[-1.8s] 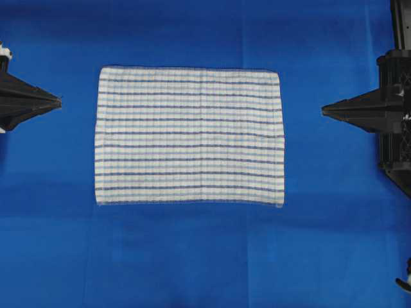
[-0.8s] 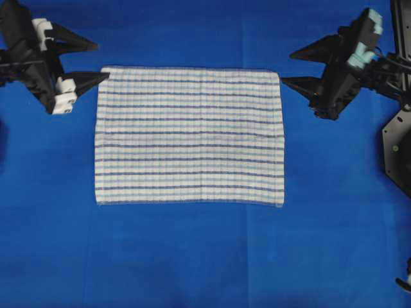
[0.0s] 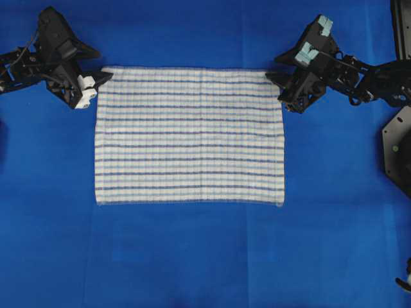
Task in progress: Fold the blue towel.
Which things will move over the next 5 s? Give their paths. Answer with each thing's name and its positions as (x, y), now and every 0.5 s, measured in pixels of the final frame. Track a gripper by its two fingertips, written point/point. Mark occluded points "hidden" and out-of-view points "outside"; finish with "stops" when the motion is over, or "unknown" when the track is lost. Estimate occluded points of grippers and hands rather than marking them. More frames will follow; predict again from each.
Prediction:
blue-striped white towel: (189, 136) (189, 133) (189, 133) (189, 144) (189, 155) (189, 164) stops
robot's left gripper: (99, 54)/(113, 76) (107, 66)/(109, 70) (111, 63)/(114, 67) (108, 84)/(110, 89) (94, 139)/(94, 145) (96, 164)/(96, 170) (98, 166)/(97, 172) (98, 144)/(95, 174) (93, 111)/(97, 138) (101, 118)/(105, 143) (108, 134)/(109, 137)
robot's right gripper: (267, 77)/(280, 59) (271, 70)/(273, 67) (271, 67)/(273, 64) (275, 85)/(277, 82) (283, 132)/(284, 129) (282, 161)/(283, 157) (279, 164)/(279, 160) (274, 175)/(280, 142) (273, 144)/(285, 114) (272, 141)/(283, 117) (275, 132)/(277, 128)

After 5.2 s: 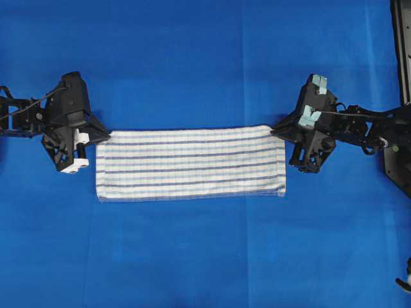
blue-striped white towel: (191, 164) (188, 160) (188, 148) (195, 133) (204, 119) (214, 104) (238, 99) (240, 103) (227, 106) (214, 109) (205, 111)
robot's left gripper: (108, 134)/(109, 137) (103, 130)/(104, 134) (94, 138)/(94, 142) (130, 155)/(129, 159) (185, 168)/(185, 172) (231, 175)/(231, 179) (255, 183)/(255, 187) (251, 187)/(251, 191) (230, 186)/(230, 189) (202, 181)/(202, 184) (197, 168)/(196, 195)
robot's right gripper: (275, 132)/(276, 129) (275, 131)/(276, 128) (280, 134)/(280, 130) (260, 88)/(261, 84) (233, 44)/(235, 40) (233, 12)/(235, 9) (242, 4)/(245, 1) (241, 5)/(243, 2) (222, 9)/(224, 6) (196, 14)/(198, 11) (189, 33)/(203, 8)

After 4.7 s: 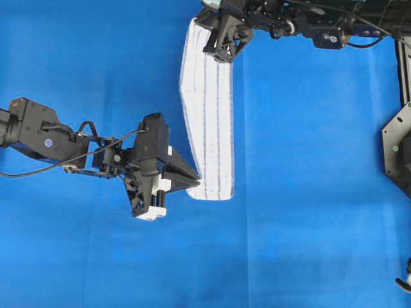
blue-striped white towel: (209, 110) (202, 111) (198, 112) (198, 112) (198, 112) (198, 112) (198, 112) (199, 111) (199, 111) (198, 122) (198, 138)
robot's left gripper: (200, 179)/(200, 185) (180, 163)/(179, 194) (140, 112)/(141, 143) (119, 66)/(126, 96) (125, 53)/(134, 83) (162, 16)/(175, 42) (172, 16)/(185, 39) (183, 29)/(187, 37) (184, 31)/(186, 35) (177, 34)/(179, 39) (171, 108)/(171, 113)
robot's right gripper: (196, 20)/(198, 16) (191, 37)/(207, 9) (218, 38)/(234, 8) (247, 76)/(261, 46) (247, 62)/(264, 34) (232, 35)/(252, 11) (222, 38)/(242, 16) (228, 34)/(234, 27) (229, 33)/(232, 30) (226, 40)/(229, 37) (225, 105)/(227, 100)

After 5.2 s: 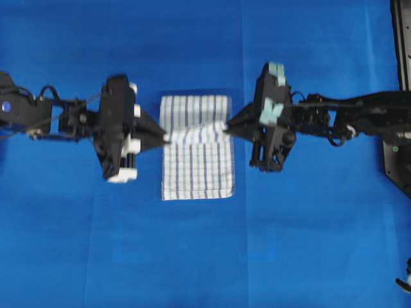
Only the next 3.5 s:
blue-striped white towel: (197, 144) (197, 153) stops
robot's left gripper: (170, 137)/(170, 142) (175, 175)/(174, 180) (177, 172)/(175, 186) (163, 150)/(158, 188) (131, 118)/(126, 160) (72, 102)/(66, 147) (54, 108)/(48, 150) (53, 110)/(48, 151)
robot's right gripper: (226, 130)/(227, 125) (229, 156)/(230, 152) (231, 166)/(234, 148) (229, 176)/(234, 138) (252, 143)/(256, 100) (306, 134)/(309, 90) (320, 139)/(323, 97) (319, 138)/(323, 98)

